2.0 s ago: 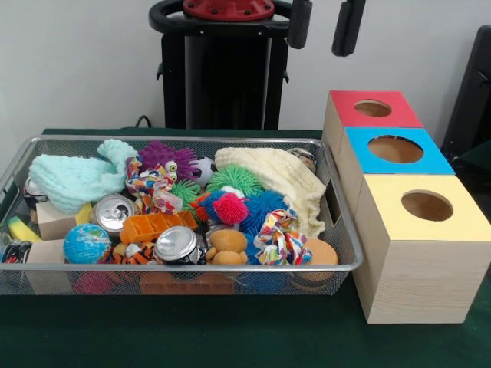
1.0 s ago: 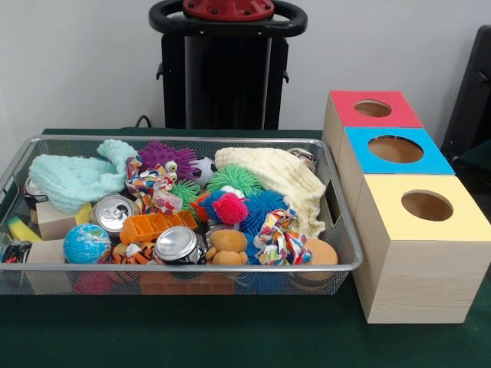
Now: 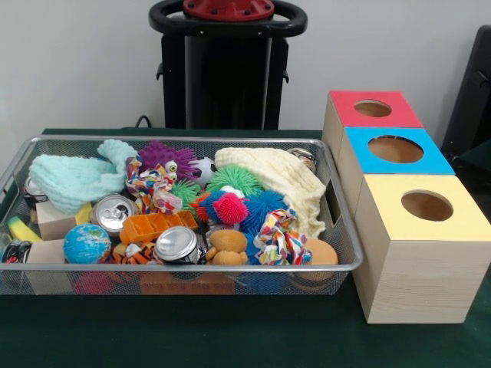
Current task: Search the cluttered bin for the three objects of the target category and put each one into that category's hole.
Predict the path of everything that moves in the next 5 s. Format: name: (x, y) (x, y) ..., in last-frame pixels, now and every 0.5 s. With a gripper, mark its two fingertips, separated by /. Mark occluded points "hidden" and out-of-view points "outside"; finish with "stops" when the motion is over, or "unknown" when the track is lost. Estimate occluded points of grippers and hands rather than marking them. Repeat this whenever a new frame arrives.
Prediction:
gripper: outside outside outside outside outside outside outside (333, 30)/(295, 31) (320, 67)/(281, 67) (344, 94)/(303, 95) (345, 134)/(306, 135)

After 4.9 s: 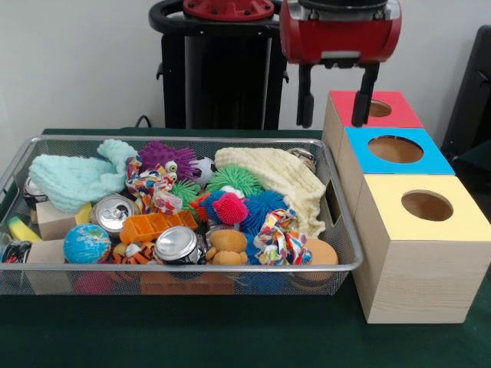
gripper: (346, 125)/(307, 127) (343, 168)/(305, 170) (346, 189)/(309, 191) (350, 200)/(314, 201) (353, 213)/(317, 215) (360, 214)/(327, 217) (359, 220)/(327, 224) (350, 230)/(318, 234) (341, 223)/(309, 226) (302, 203)/(270, 205) (272, 203)/(242, 205)

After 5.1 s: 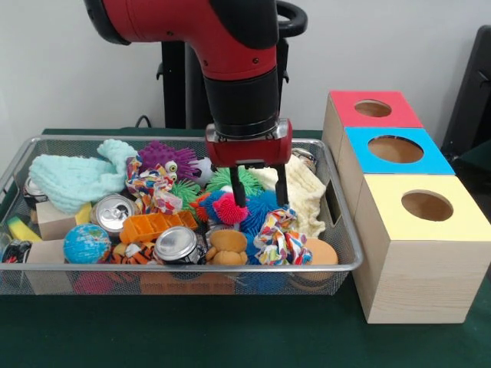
crumpled multicoloured paper: (282, 240) (282, 240) (282, 240) (282, 240) (282, 241) (282, 241) (285, 243) (286, 242) (291, 242) stops
gripper: (274, 203)/(243, 205) (283, 204)/(253, 207) (285, 205)/(254, 208) (283, 212)/(252, 215) (278, 225)/(247, 227) (278, 231)/(248, 233) (282, 235)/(252, 237) (283, 236)/(264, 238) (286, 239)/(286, 239) stops

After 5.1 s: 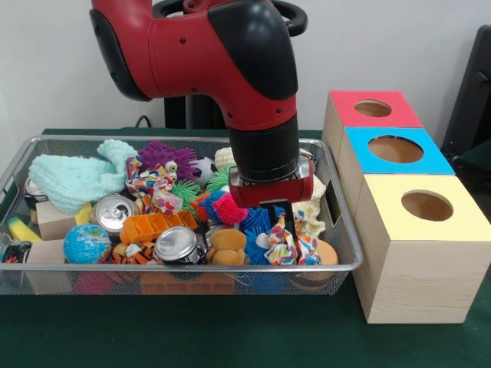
crumpled multicoloured paper: (294, 241) (296, 231) (296, 218) (300, 201) (313, 180) (326, 168) (341, 166) (374, 159) (401, 151) (413, 148) (415, 148)
gripper: (283, 239)/(283, 239) (283, 227)/(283, 227) (283, 210)/(283, 210) (283, 195)/(283, 195) (296, 172)/(296, 172) (312, 159)/(312, 159) (317, 160)/(317, 160) (353, 151)/(353, 151) (382, 140)/(382, 140) (389, 138)/(389, 138) (391, 138)/(391, 138)

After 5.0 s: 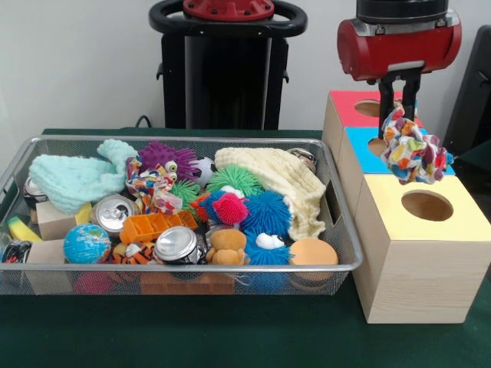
crumpled multicoloured paper: (415, 148) (436, 144) (448, 143) (469, 141) (480, 144) (485, 148) (487, 149) (489, 147) (489, 153) (489, 173) (489, 183)
gripper: (391, 138)/(391, 138) (411, 135)/(411, 135) (421, 133)/(421, 133) (439, 131)/(439, 131) (452, 133)/(452, 133) (459, 139)/(459, 139) (471, 142)/(471, 142) (482, 138)/(482, 138) (484, 143)/(484, 143) (487, 164)/(487, 164) (487, 175)/(487, 175)

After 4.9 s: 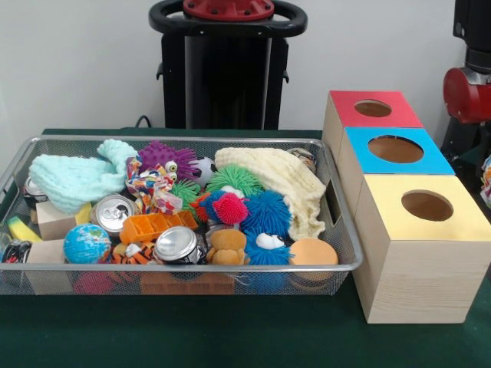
crumpled multicoloured paper: (489, 183) (489, 180) hidden (489, 177) (489, 180) (489, 181) (488, 182) (486, 181) (473, 188) (463, 195) (458, 199)
gripper: (487, 175)/(487, 175) outside outside outside (484, 170)/(484, 170) (481, 172)/(481, 172) (474, 173)/(474, 173) (467, 172)/(467, 172) (455, 177)/(455, 177) (445, 185)/(445, 185) (441, 189)/(441, 189)

